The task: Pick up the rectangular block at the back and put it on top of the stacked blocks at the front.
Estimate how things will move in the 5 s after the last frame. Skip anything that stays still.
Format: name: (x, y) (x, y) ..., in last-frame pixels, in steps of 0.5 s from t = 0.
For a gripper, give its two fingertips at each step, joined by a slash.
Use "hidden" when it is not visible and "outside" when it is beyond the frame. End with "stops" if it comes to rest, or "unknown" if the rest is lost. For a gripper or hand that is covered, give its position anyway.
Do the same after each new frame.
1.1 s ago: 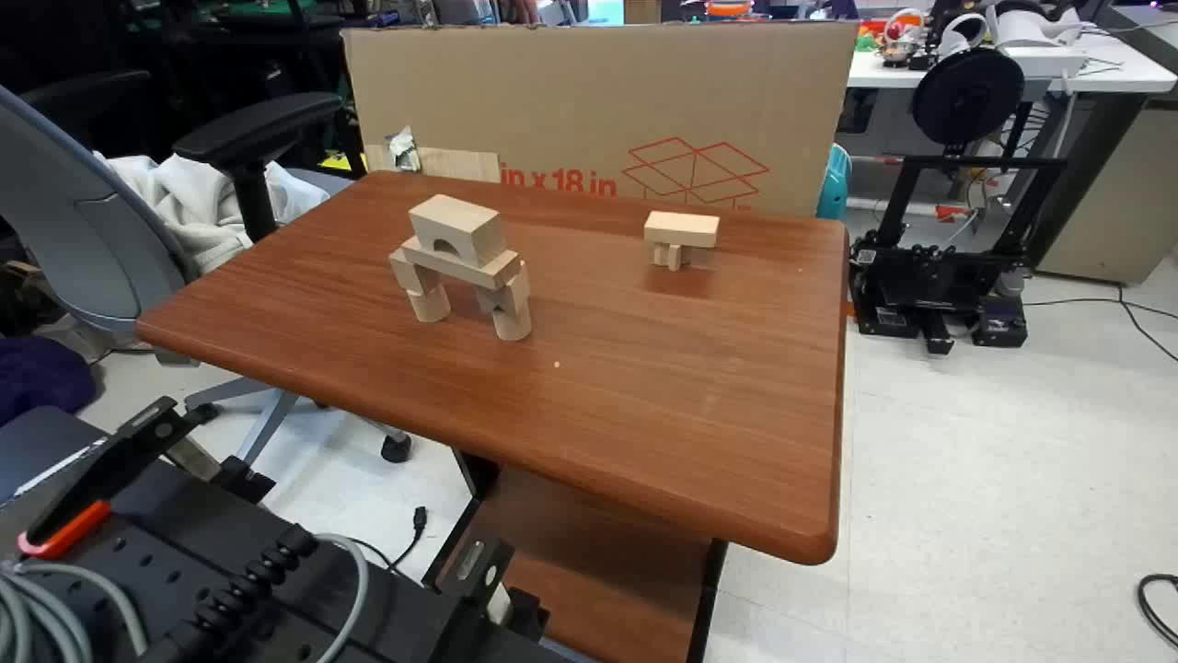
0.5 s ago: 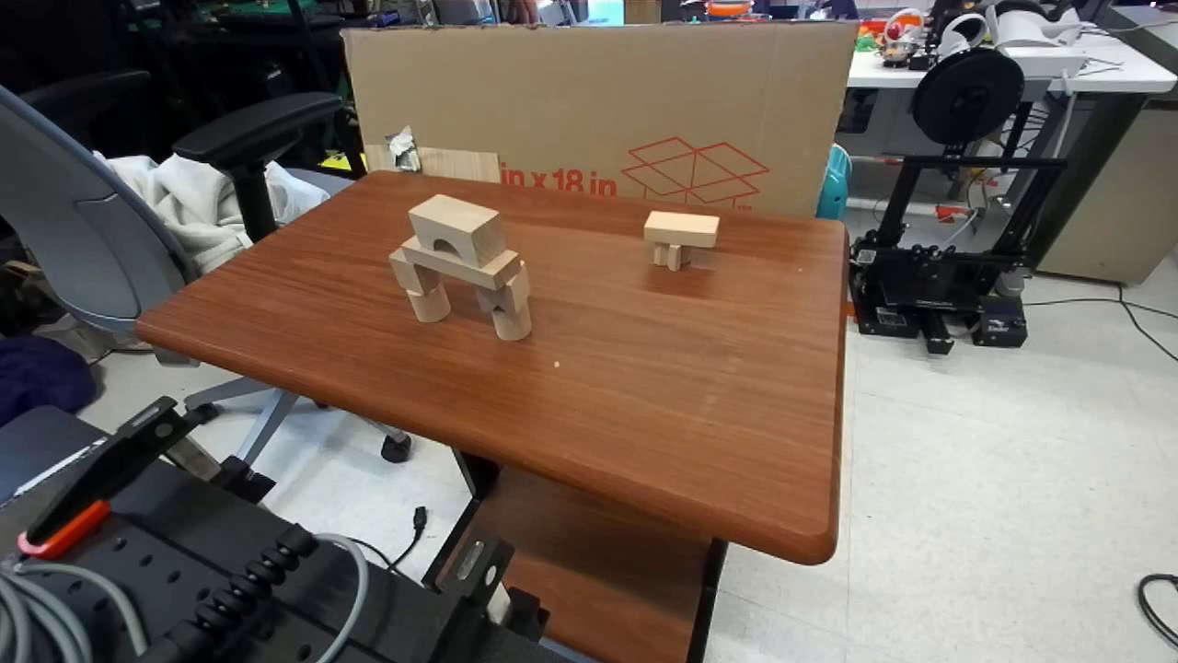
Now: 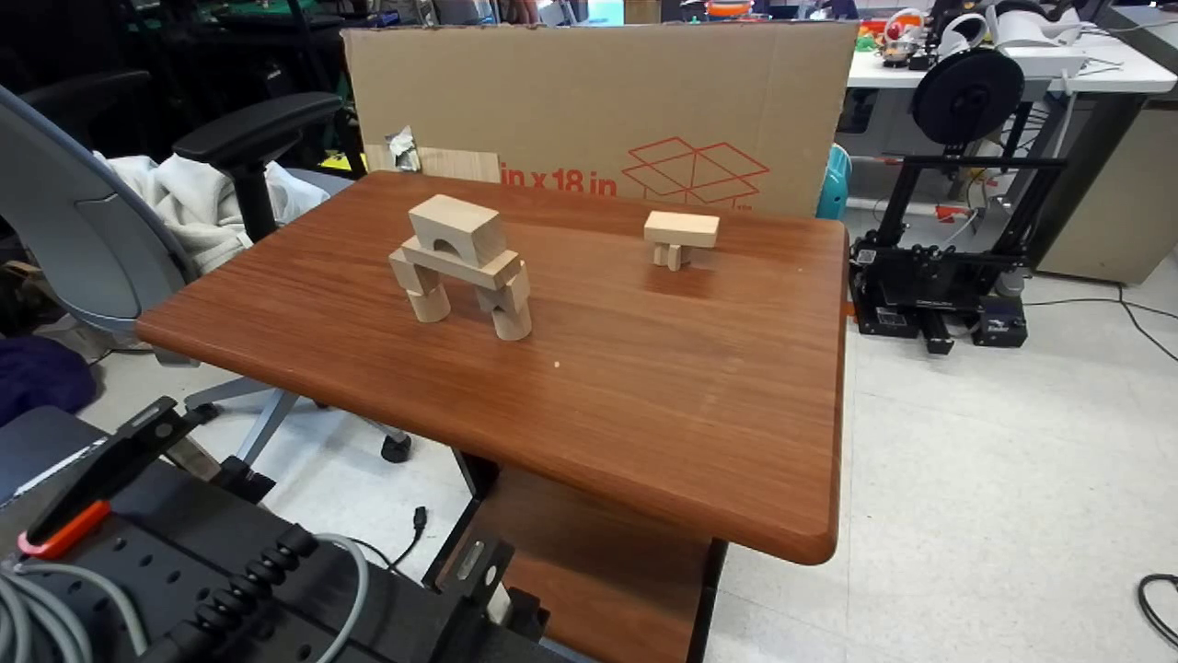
rectangular wooden block: (681, 228) (681, 228) (681, 228) (681, 228) (681, 228) (681, 228) (681, 228) (678, 222) (671, 204) (663, 185) (598, 128)
gripper: outside outside outside outside (692, 44)/(564, 45) (741, 147)/(624, 140) (738, 212)/(636, 199) (728, 225)/(631, 210) (711, 239)/(640, 226) (709, 226)/(645, 214) (654, 125)/(583, 110)

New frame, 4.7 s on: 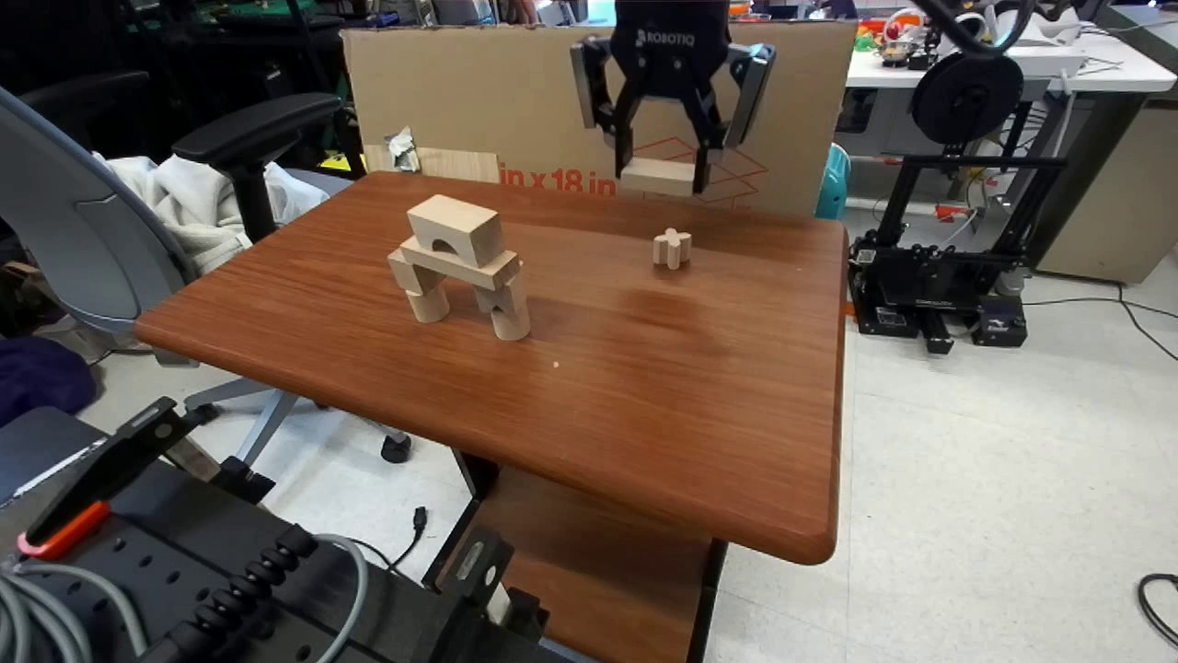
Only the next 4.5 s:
rectangular wooden block: (659, 177) (545, 85) (474, 139) (429, 188) (433, 197) (438, 190) (438, 187) (447, 199) stops
gripper: (696, 191)/(628, 179) (593, 97)/(525, 80) (485, 157)/(432, 132) (460, 215)/(413, 186) (470, 220)/(421, 192) (484, 204)/(428, 184) (479, 201)/(419, 185) (485, 206)/(421, 189) (494, 218)/(409, 196) (450, 67)/(347, 57)

